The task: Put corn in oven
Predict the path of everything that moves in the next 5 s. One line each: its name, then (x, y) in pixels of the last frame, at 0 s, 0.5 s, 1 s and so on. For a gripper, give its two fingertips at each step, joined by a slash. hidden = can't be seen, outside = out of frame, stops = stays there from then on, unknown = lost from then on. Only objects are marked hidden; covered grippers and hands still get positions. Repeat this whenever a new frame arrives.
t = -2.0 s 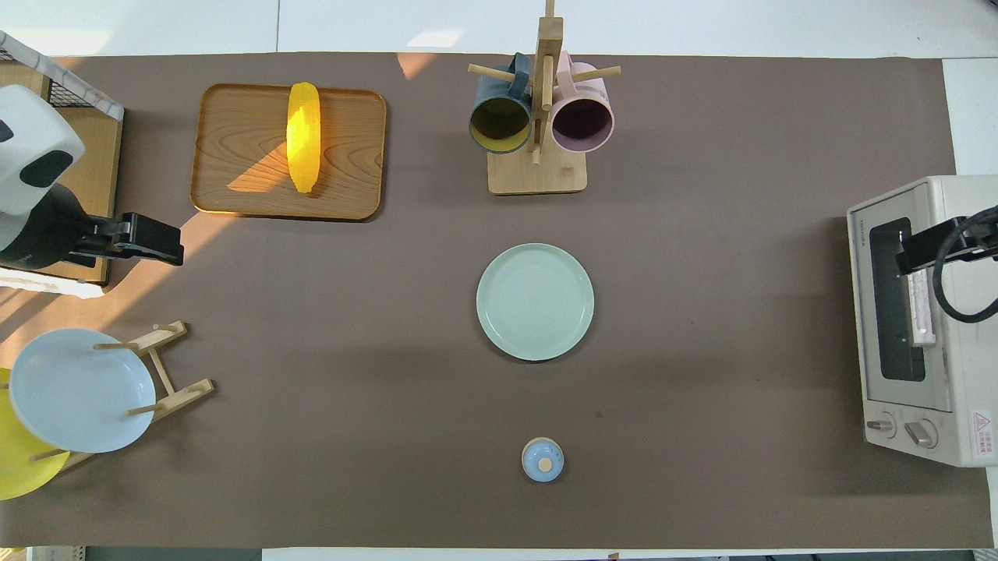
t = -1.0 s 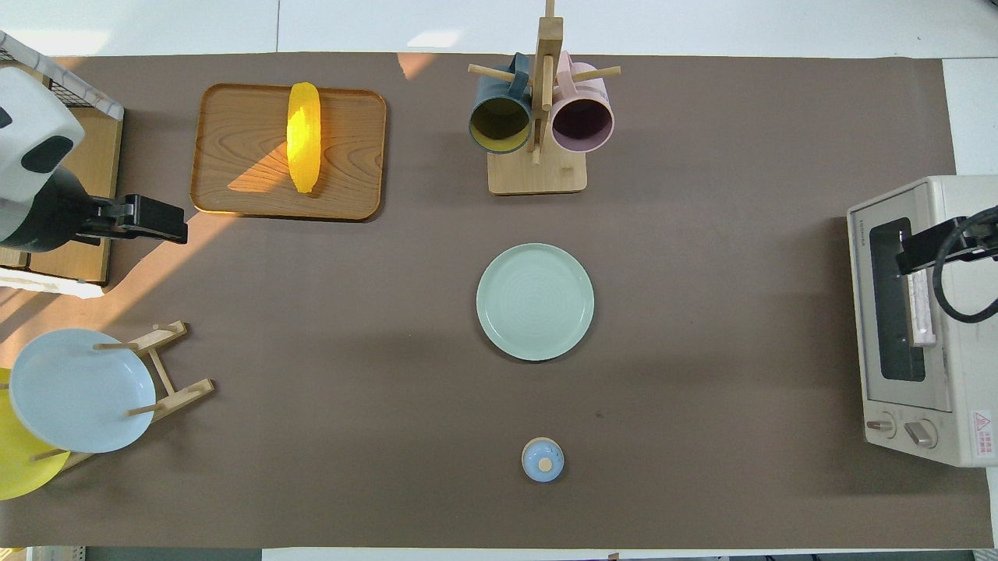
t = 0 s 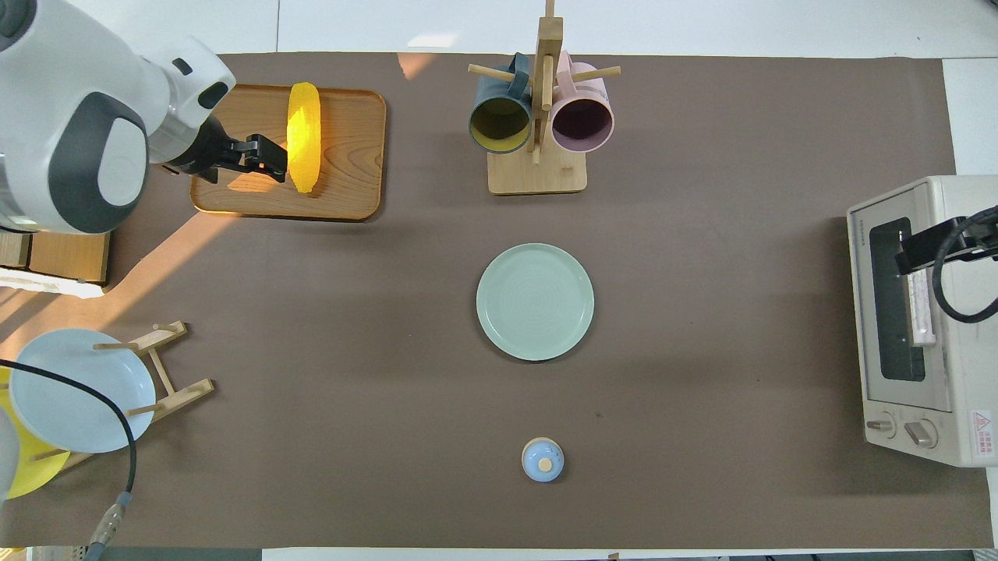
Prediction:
yellow corn cob: (304, 137) (304, 137) (304, 137) (304, 137) (304, 137) (295, 135) (296, 176) (404, 246) (500, 290) (542, 306) (538, 302)
oven door with glass window: (901, 296) (901, 296) (901, 296) (901, 296) (901, 296) (901, 296) (901, 296) (901, 296) (901, 296) (886, 297) (849, 300)
robot's left gripper: (279, 171)/(217, 173) (328, 143)/(273, 144) (329, 133)/(276, 133) (333, 134)/(282, 134) (319, 134)/(288, 132) (308, 128)/(276, 130) (317, 173)/(281, 178) (429, 239)/(393, 246) (521, 282)/(487, 288) (556, 293)/(525, 298) (552, 289)/(520, 294)
robot's right gripper: (994, 249)/(907, 263) (994, 249)/(907, 263) (994, 249)/(907, 263) (992, 250)/(905, 264) (966, 256)/(899, 267) (935, 274)/(934, 274) (903, 283)/(903, 283) (923, 290)/(922, 290) (920, 295)/(919, 295) (895, 295)/(895, 295) (804, 298)/(804, 298)

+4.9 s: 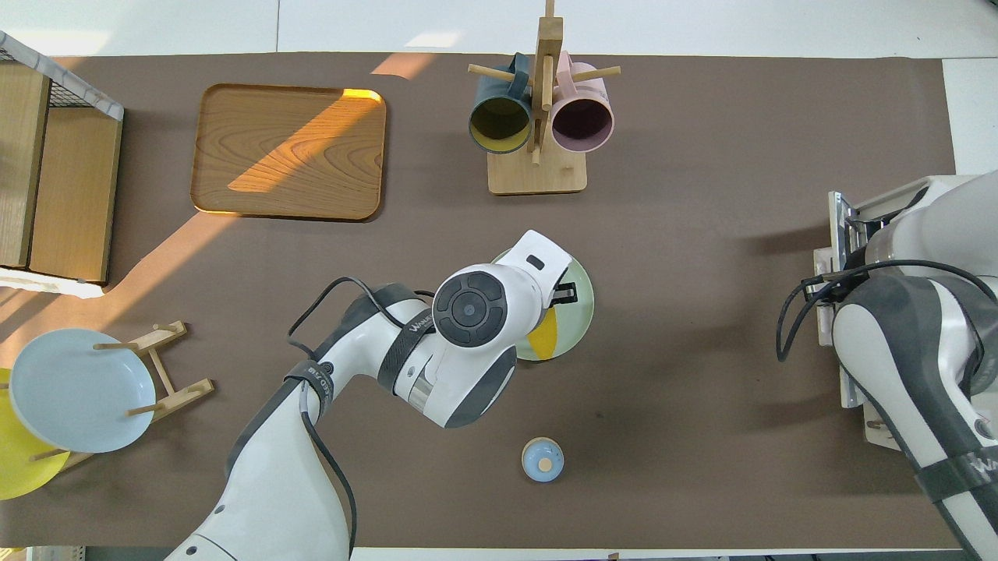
yellow corn cob: (540, 302) (534, 299) (533, 299) (533, 299) (533, 299) (533, 299) (551, 298) (620, 282) (759, 271) (874, 295) hidden
light green plate: (535, 301) (535, 301) (535, 301) (535, 301) (535, 301) (535, 301) (545, 299) (569, 285) hidden hidden hidden
oven door with glass window: (856, 299) (822, 304) (812, 305) stops
robot's left gripper: (553, 290)/(522, 295) (559, 282)/(505, 291) (509, 254)/(451, 263) (381, 201)/(320, 212) (247, 193)/(180, 197) (171, 236)/(91, 236) (180, 246)/(100, 244) (178, 246)/(98, 243) (160, 245)/(78, 244) stops
robot's right gripper: (830, 297)/(829, 297) (768, 299)/(767, 299) (747, 300)/(746, 300) (658, 277)/(646, 277) (527, 291)/(496, 290) (498, 304)/(470, 304) (487, 305)/(484, 305) (542, 277)/(540, 278) (690, 269)/(689, 270) (803, 295)/(801, 295) (840, 303)/(839, 303)

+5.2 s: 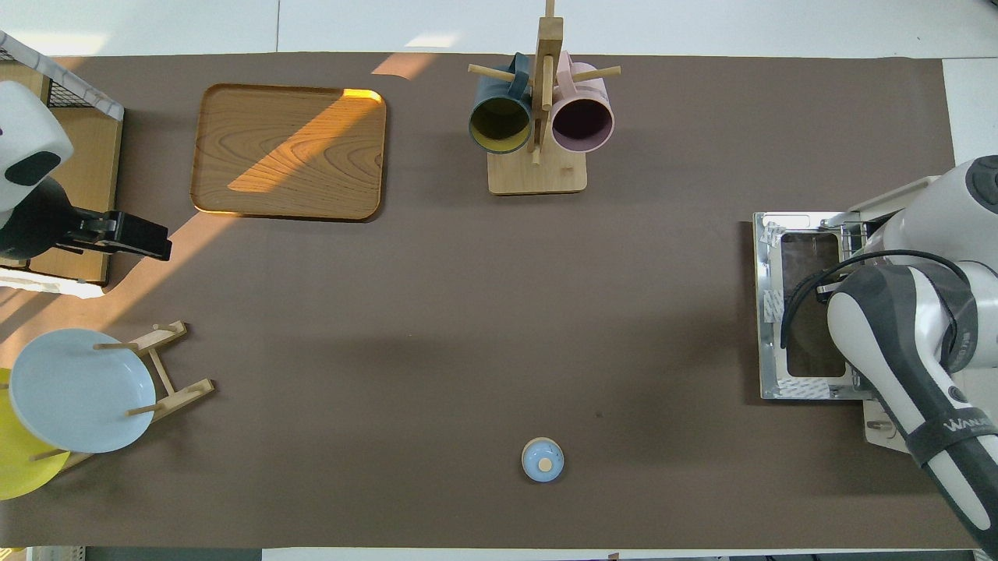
oven door with glass window: (811, 305) (811, 305) (811, 305) (811, 305) (811, 305) (812, 305) (824, 303) (868, 298) (895, 296) stops
robot's right gripper: (843, 304)/(841, 304) (843, 303)/(833, 304) (825, 289)/(813, 291) (754, 286)/(753, 286) (750, 299)/(749, 299) (751, 303)/(751, 303) (764, 301)/(764, 301) (864, 288)/(864, 288) (939, 293)/(928, 295) (995, 255)/(913, 267) (976, 253)/(890, 269)

